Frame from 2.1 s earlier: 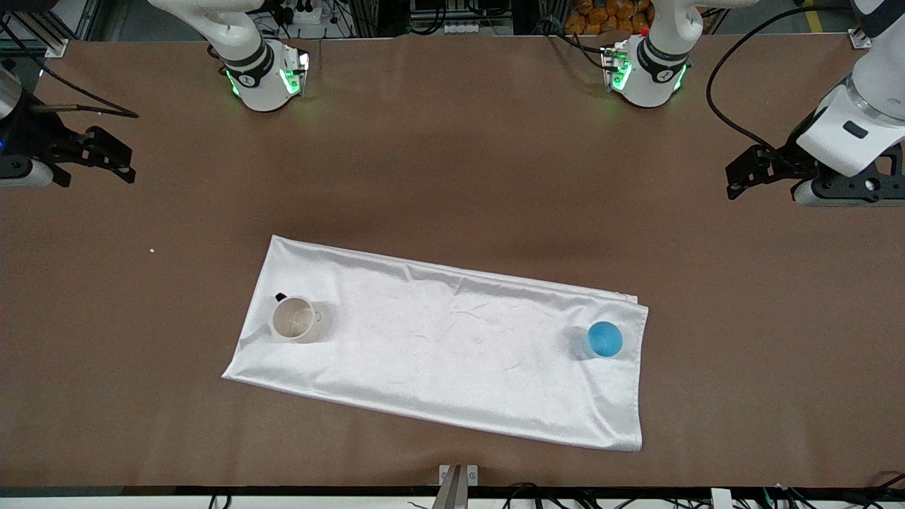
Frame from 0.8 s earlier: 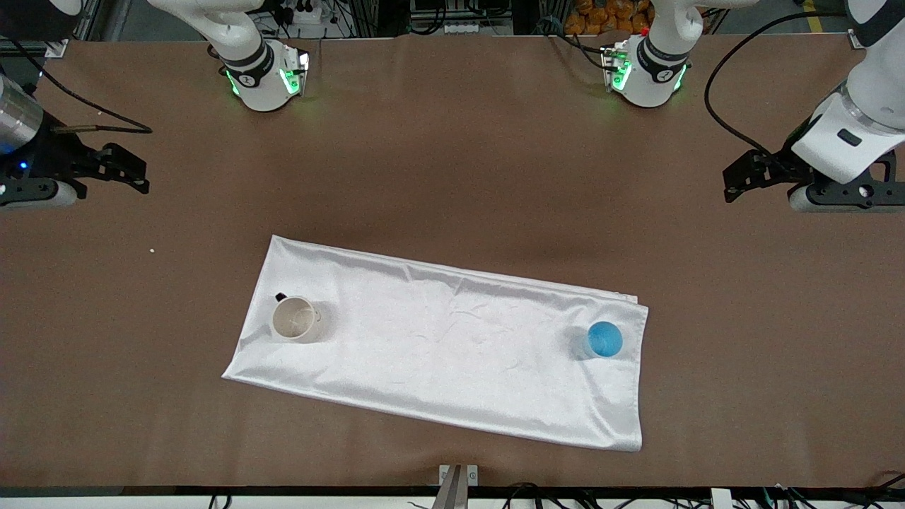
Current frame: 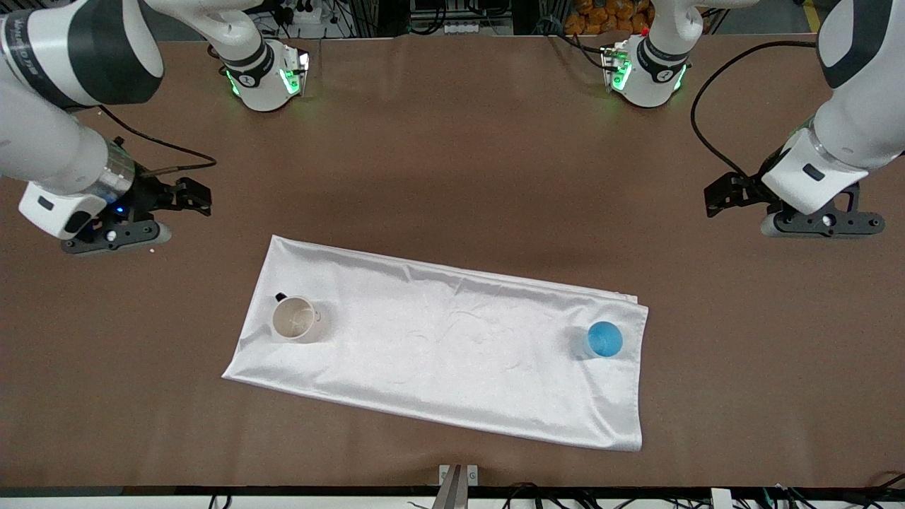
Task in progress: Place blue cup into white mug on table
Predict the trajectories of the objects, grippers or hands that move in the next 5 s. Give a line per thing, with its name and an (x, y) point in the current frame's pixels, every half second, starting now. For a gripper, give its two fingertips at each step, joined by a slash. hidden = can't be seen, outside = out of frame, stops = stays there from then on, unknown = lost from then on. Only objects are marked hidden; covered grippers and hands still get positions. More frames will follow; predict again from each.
white mug: (296, 318) (296, 318) (296, 318) (296, 318) (296, 318) (296, 322) (301, 323) (332, 305) (379, 268) (403, 245) (427, 222)
robot's left gripper: (710, 214)/(766, 215) (670, 242)/(723, 247) (637, 274)/(687, 281) (600, 293)/(646, 302) (579, 307)/(622, 317) (571, 321)/(612, 332) (563, 324)/(603, 336) (558, 319)/(596, 333) (561, 320)/(599, 335) (569, 326)/(594, 337) (583, 334)/(584, 334)
robot's right gripper: (155, 220)/(207, 211) (228, 261)/(270, 240) (241, 297)/(278, 272) (248, 316)/(282, 292) (255, 321)/(288, 299) (277, 316)/(283, 312) (283, 313)/(286, 311) (318, 285)/(322, 284) (387, 239)/(391, 239) (432, 196)/(436, 196) (439, 182)/(443, 182)

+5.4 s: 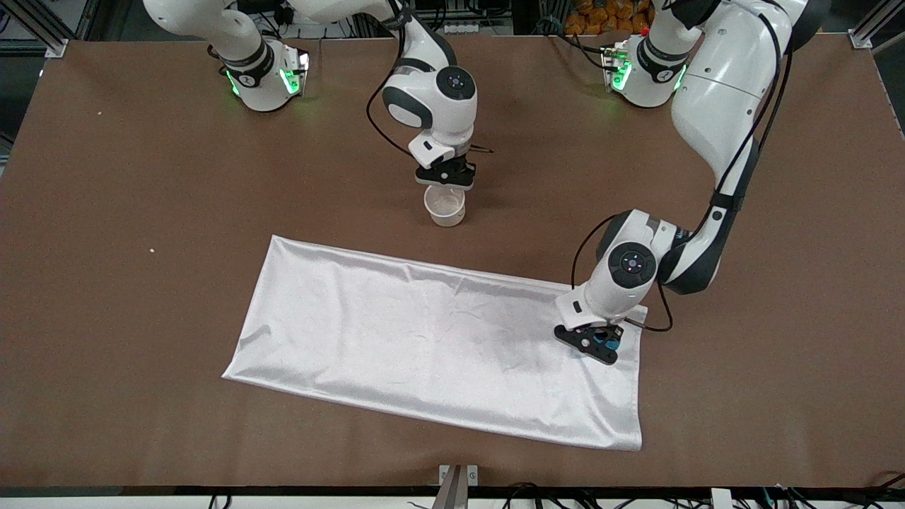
blue cup: (607, 338) (616, 335) (625, 332) (611, 303) (559, 266) (502, 234) (467, 211) (456, 199) (456, 200) stops
robot's left gripper: (583, 333)/(584, 334) (587, 333)/(589, 334) (601, 327)/(603, 328) (583, 298)/(585, 299) (529, 265)/(531, 265) (470, 236)/(472, 236) (443, 213)/(445, 213) (435, 198)/(437, 198) (438, 199)/(440, 199) (439, 199)/(442, 199) (424, 202)/(455, 203)
robot's right gripper: (444, 184)/(447, 185) (438, 182)/(461, 186) (432, 170)/(468, 178) (398, 198)/(437, 203) (275, 265)/(318, 268) (205, 275)/(249, 279) (177, 251)/(224, 254) (132, 220)/(185, 221) (91, 209)/(152, 205) (86, 213)/(145, 205) (77, 213)/(135, 207)

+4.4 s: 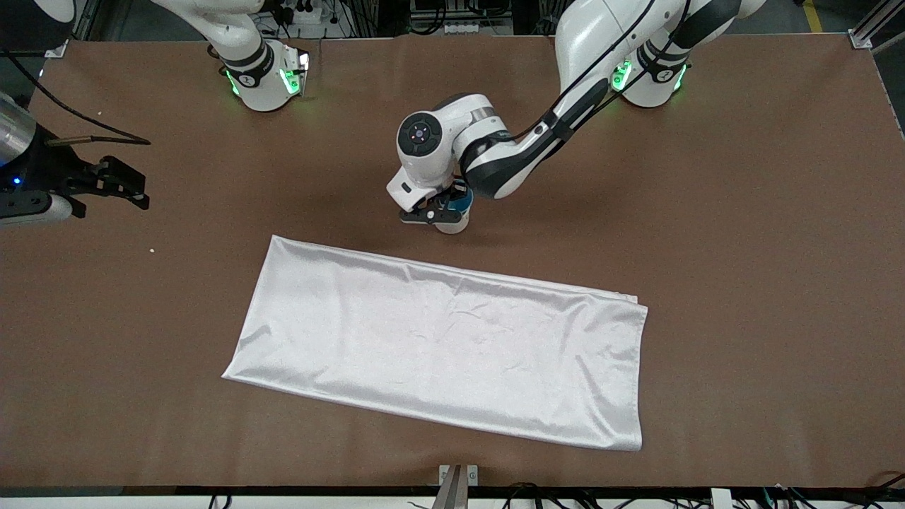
robot's left gripper: (439, 199)/(441, 199) (428, 201)/(452, 202) (430, 210)/(470, 213) (476, 211)/(523, 211) (547, 203)/(598, 203) (619, 181)/(672, 179) (675, 173)/(728, 166) (707, 180)/(759, 170) (727, 198)/(779, 186) (735, 202)/(788, 190) (736, 206)/(791, 197)
robot's right gripper: (87, 212)/(145, 204) (80, 213)/(138, 207) (74, 213)/(132, 208) (76, 214)/(133, 208) (77, 210)/(135, 205) (73, 209)/(130, 204) stops

